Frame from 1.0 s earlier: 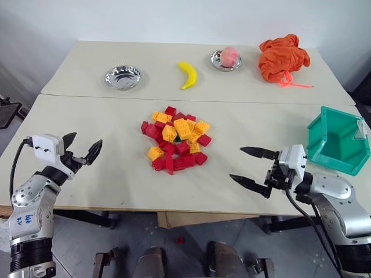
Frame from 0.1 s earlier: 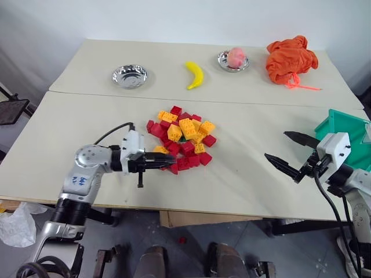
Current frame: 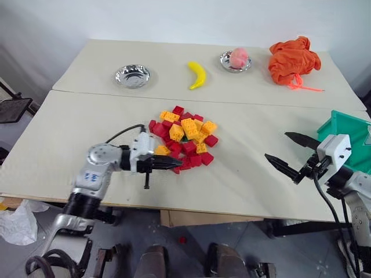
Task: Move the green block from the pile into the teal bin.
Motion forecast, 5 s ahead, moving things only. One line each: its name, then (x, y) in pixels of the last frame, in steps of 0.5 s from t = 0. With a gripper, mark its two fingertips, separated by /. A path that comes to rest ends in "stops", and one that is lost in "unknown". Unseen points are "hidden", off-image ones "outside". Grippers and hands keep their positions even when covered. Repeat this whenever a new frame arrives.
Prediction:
green block: (188, 134) (186, 133) (186, 133) (186, 133) (187, 133) (188, 133) (202, 129) (224, 122) (243, 137) (245, 140) (248, 144)
long yellow block: (190, 129) (186, 113) (186, 107) (185, 107) (187, 107) (187, 107) hidden hidden hidden hidden (187, 107)
left gripper: (183, 164)/(180, 160) (181, 116)/(179, 114) (191, 138)/(188, 136) (138, 146)/(134, 136) (144, 150)/(135, 129) (177, 142)/(174, 124) (201, 137)/(201, 119) (227, 131)/(228, 112) (225, 148)/(226, 127) (192, 156)/(191, 132) (159, 164)/(157, 137)
right gripper: (265, 154)/(285, 133) (252, 152)/(272, 131) (245, 153)/(265, 132) (245, 156)/(264, 135) (243, 158)/(261, 136) (255, 162)/(273, 140) (263, 166)/(283, 145) (274, 169)/(297, 148) (274, 166)/(297, 146) (257, 158)/(277, 139) (241, 149)/(256, 131)

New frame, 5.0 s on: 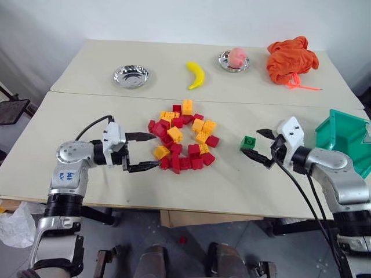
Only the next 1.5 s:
green block: (248, 144) (279, 136) (320, 127) (361, 118)
left gripper: (159, 164)/(157, 137) (176, 165)/(172, 138) (197, 163)/(192, 135) (219, 160)/(213, 131)
right gripper: (241, 149)/(256, 131) (273, 140)/(287, 124) (313, 132)/(326, 119) (354, 124)/(365, 115)

